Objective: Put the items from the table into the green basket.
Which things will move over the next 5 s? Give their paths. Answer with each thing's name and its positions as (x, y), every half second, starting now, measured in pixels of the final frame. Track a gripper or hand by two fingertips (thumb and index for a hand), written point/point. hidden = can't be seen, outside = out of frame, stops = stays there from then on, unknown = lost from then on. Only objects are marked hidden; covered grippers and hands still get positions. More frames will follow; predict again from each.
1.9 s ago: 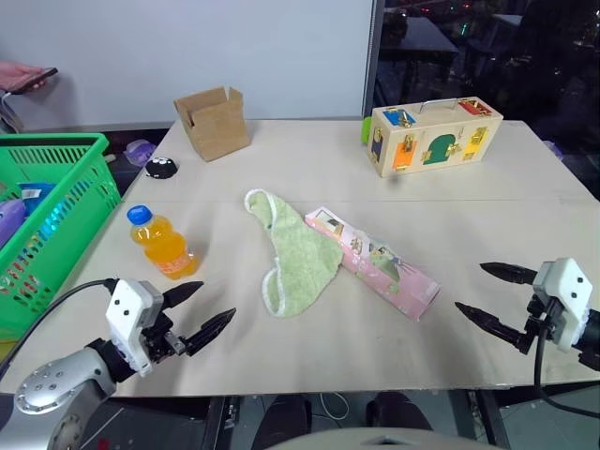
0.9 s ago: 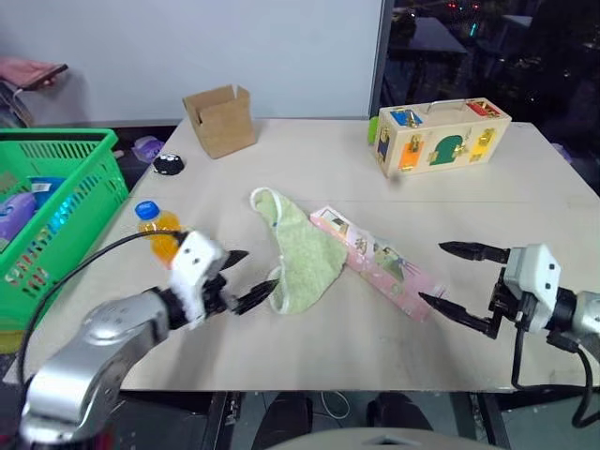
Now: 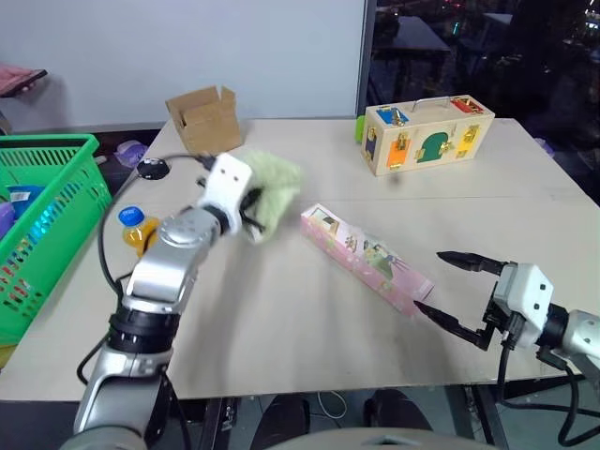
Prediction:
light green towel: (255, 194) (239, 148) (245, 165) (257, 170) (253, 170) (230, 176) (199, 185) (191, 187) (193, 190) (198, 187) (204, 184)
long pink box: (367, 260) (367, 262) (365, 261) (372, 262) (370, 263) (351, 263) (332, 261) (332, 260) (331, 260) (269, 206) (193, 138)
orange drink bottle with blue cap: (153, 243) (143, 247) (147, 247) (161, 243) (157, 248) (134, 264) (103, 285) (96, 290) (98, 290) (104, 286) (110, 281)
left gripper: (262, 190)/(262, 197) (249, 130)/(257, 134) (253, 192)/(277, 210) (273, 214)/(294, 248) (314, 214)/(318, 252) (334, 230)/(324, 260) (341, 225)/(326, 256) (346, 241)/(336, 273) (344, 249)/(335, 278) (277, 190)/(277, 211) (194, 115)/(205, 126)
right gripper: (436, 253)/(412, 300) (433, 247)/(409, 292) (435, 250)/(410, 292) (433, 254)/(409, 294) (438, 262)/(412, 301) (449, 272)/(418, 309) (451, 275)/(417, 312) (450, 275)/(416, 312) (449, 279)/(415, 316) (431, 256)/(398, 294) (409, 227)/(377, 266)
human hand: (35, 71)/(34, 84) (22, 66)/(26, 81) (27, 73)/(34, 91) (44, 71)/(45, 88) (52, 67)/(48, 82) outside outside outside outside outside outside

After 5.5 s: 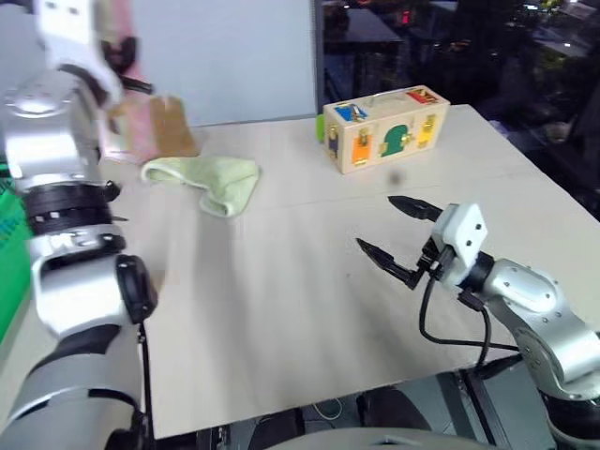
light green towel: (210, 180) (262, 169) (272, 167) (267, 169) (261, 170) (255, 171) (249, 172) (243, 172) (264, 166) (278, 164) (273, 166)
long pink box: (117, 70) (14, 162) hidden (23, 211) (22, 214) (19, 219) (17, 223) (10, 226) (32, 204) (52, 194) (48, 202)
orange drink bottle with blue cap: (117, 276) (167, 243) (178, 235) (173, 239) (191, 246) (215, 254) (239, 262) (232, 257) (46, 195) hidden hidden
left gripper: (112, 40)/(134, 41) outside outside (22, 149)/(70, 157) (82, 176)/(117, 192) (156, 210)/(176, 236) (230, 244)/(234, 280) (223, 242)/(237, 275) outside outside (244, 204)/(277, 226)
right gripper: (387, 197)/(355, 238) (314, 184)/(293, 237) (296, 181)/(276, 236) (301, 186)/(282, 242) (319, 198)/(301, 252) (339, 212)/(322, 264) (359, 226)/(343, 276) (360, 231)/(343, 281) (317, 201)/(299, 253) (342, 201)/(320, 248) (406, 217)/(376, 250)
human hand: outside (72, 67)/(69, 80) (75, 67)/(72, 81) (66, 72)/(62, 86) (56, 76)/(52, 89) (46, 79)/(43, 92) (37, 82)/(33, 95) (27, 85)/(24, 99) (58, 66)/(54, 80) (83, 61)/(78, 75) (78, 68)/(74, 82)

